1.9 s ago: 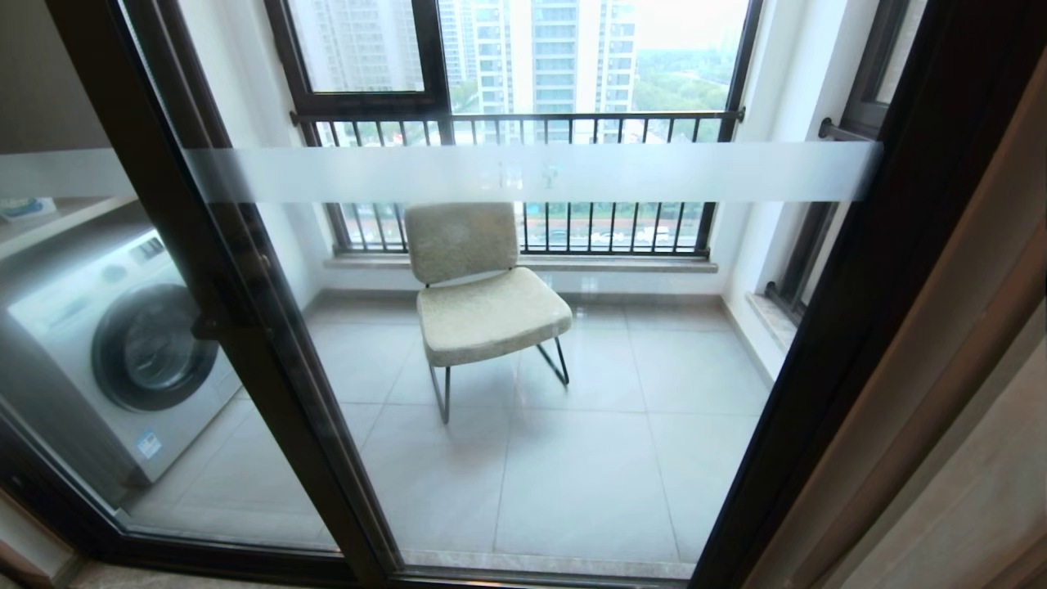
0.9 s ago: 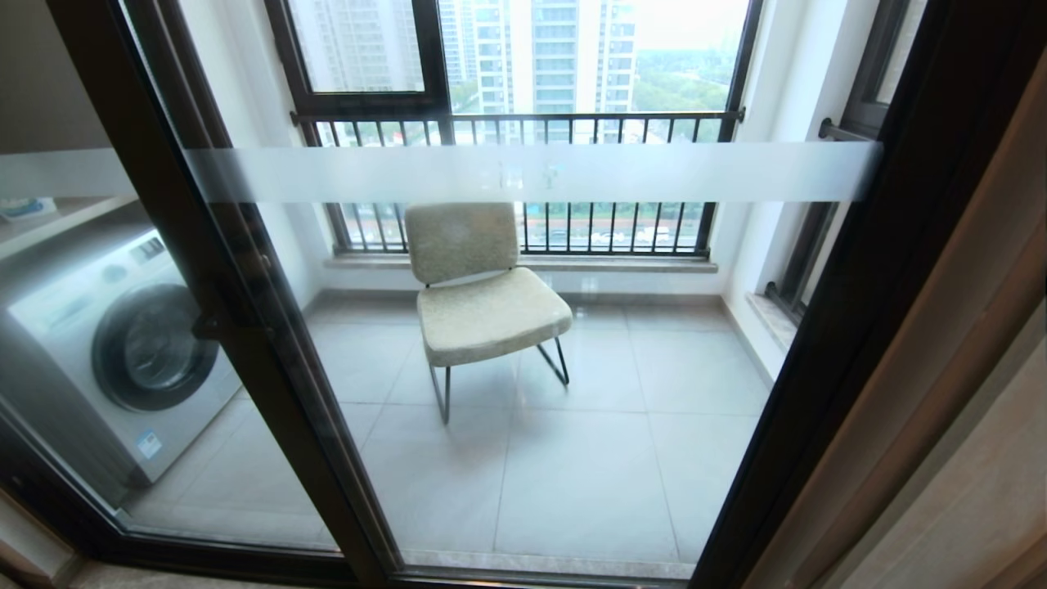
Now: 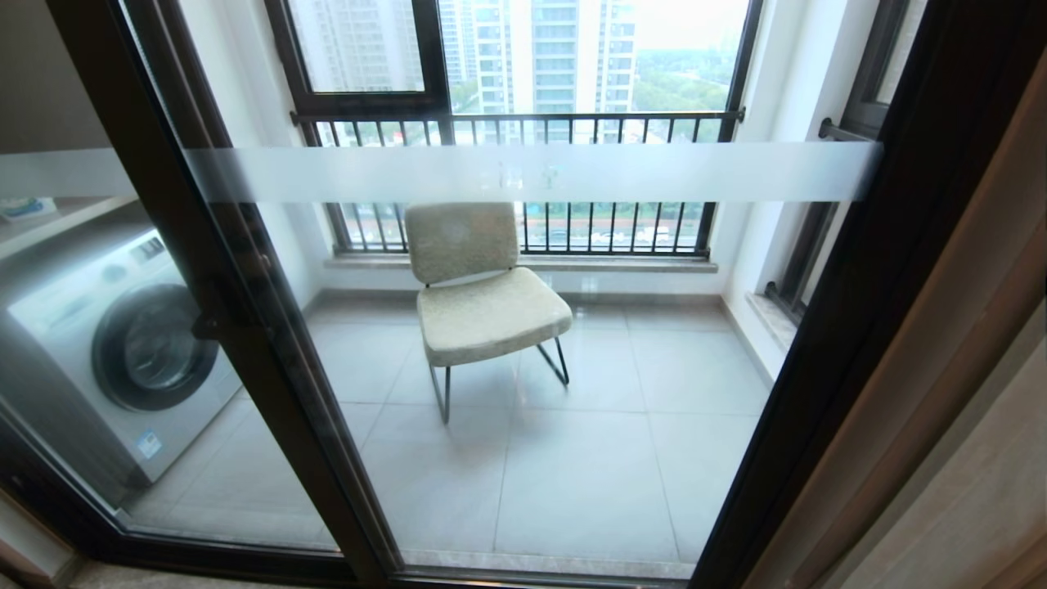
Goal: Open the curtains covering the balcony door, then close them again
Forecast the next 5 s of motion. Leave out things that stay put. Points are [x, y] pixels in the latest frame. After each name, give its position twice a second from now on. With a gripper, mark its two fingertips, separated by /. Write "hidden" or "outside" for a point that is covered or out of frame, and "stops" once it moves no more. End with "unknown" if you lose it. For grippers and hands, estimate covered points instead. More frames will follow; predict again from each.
white sheer curtain: [955, 425] [955, 425] [955, 425] [955, 425] [955, 425] [955, 425] [955, 425] [950, 418] [940, 400] [936, 392] [936, 390]

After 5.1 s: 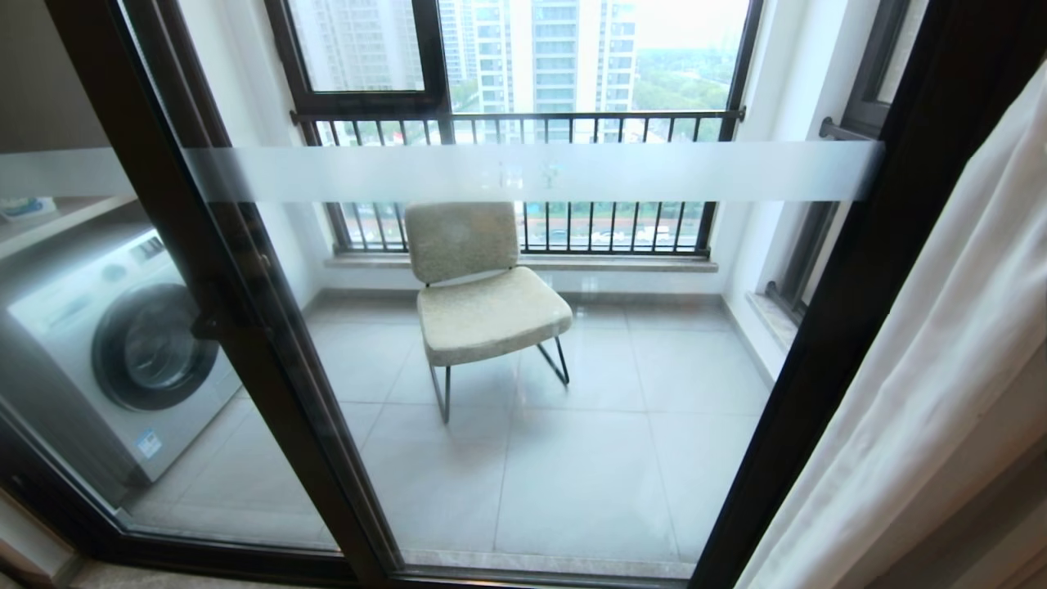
white sheer curtain: [936, 389] [940, 394] [949, 411] [958, 420] [942, 393] [927, 365] [918, 358] stops
right gripper: outside outside outside outside outside [1008, 106]/[1014, 100] [980, 115]/[987, 107] [964, 113]/[971, 105] [956, 114]/[963, 106] stops

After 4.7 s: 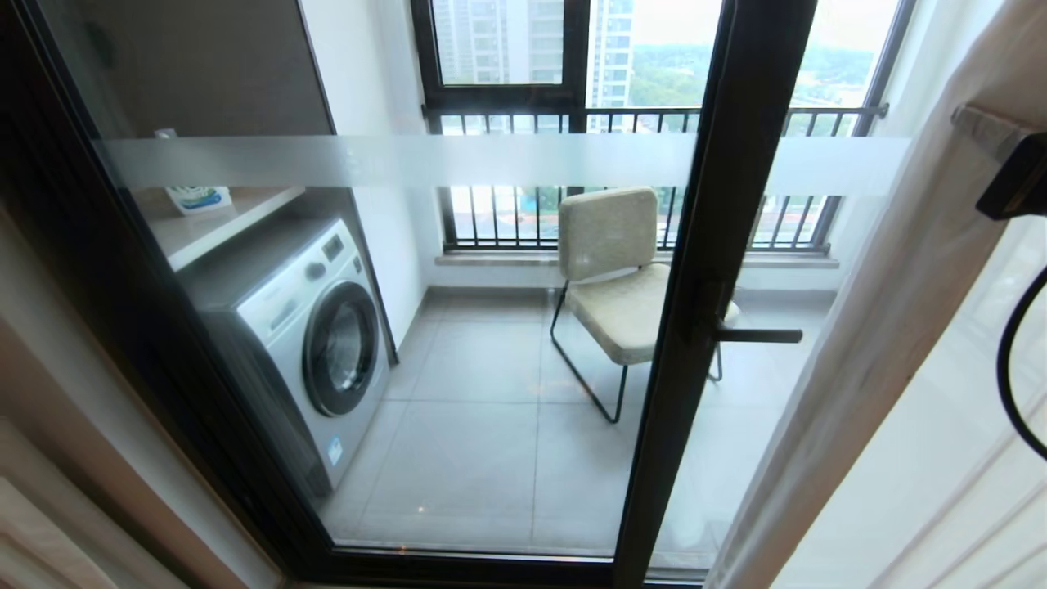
white sheer curtain: [916, 353] [916, 353] [918, 355] [915, 355] [908, 362] [906, 360] [892, 332] [864, 317] [870, 336] [885, 351] [914, 356]
right gripper: [954, 116]/[960, 108] [958, 116]/[964, 108] [959, 119]/[965, 111] [953, 118]/[960, 110] [962, 106]/[968, 98] [955, 100]/[962, 92] [855, 110]/[863, 102] [765, 135]/[773, 125] [834, 126]/[841, 117] [897, 121]/[904, 113] [941, 125]/[947, 117]

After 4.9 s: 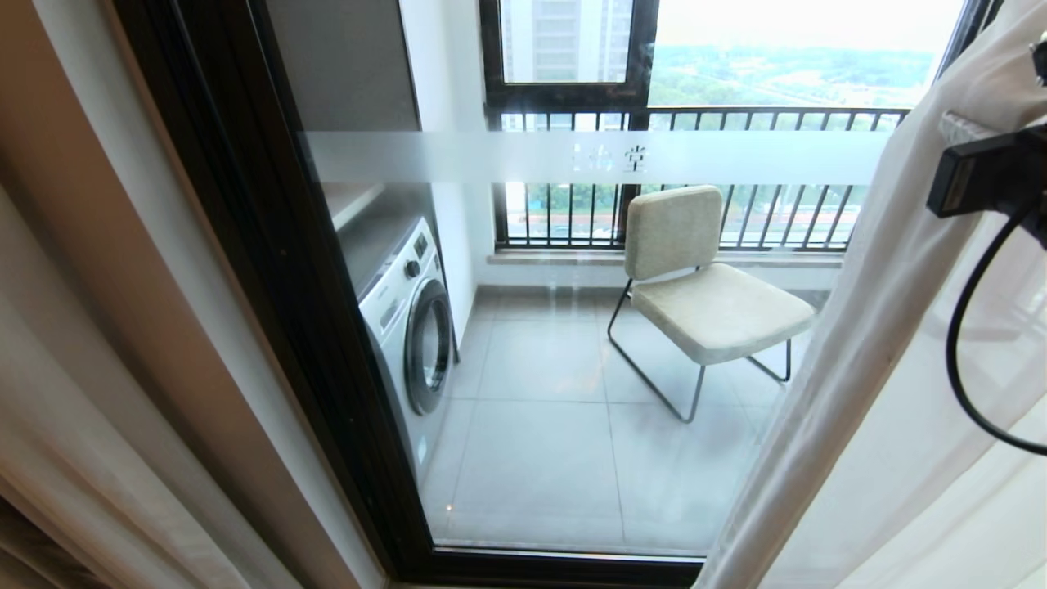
white sheer curtain: [913, 357] [918, 355] [926, 376] [927, 389] [934, 393] [942, 394] [942, 391] [938, 387] stops
right gripper: [941, 124]/[947, 116] [941, 130]/[948, 122] [924, 142]/[931, 133] [923, 179]/[932, 169] [964, 254]/[974, 244] [1023, 343]/[1033, 333] [1034, 358]/[1042, 349] outside outside outside outside

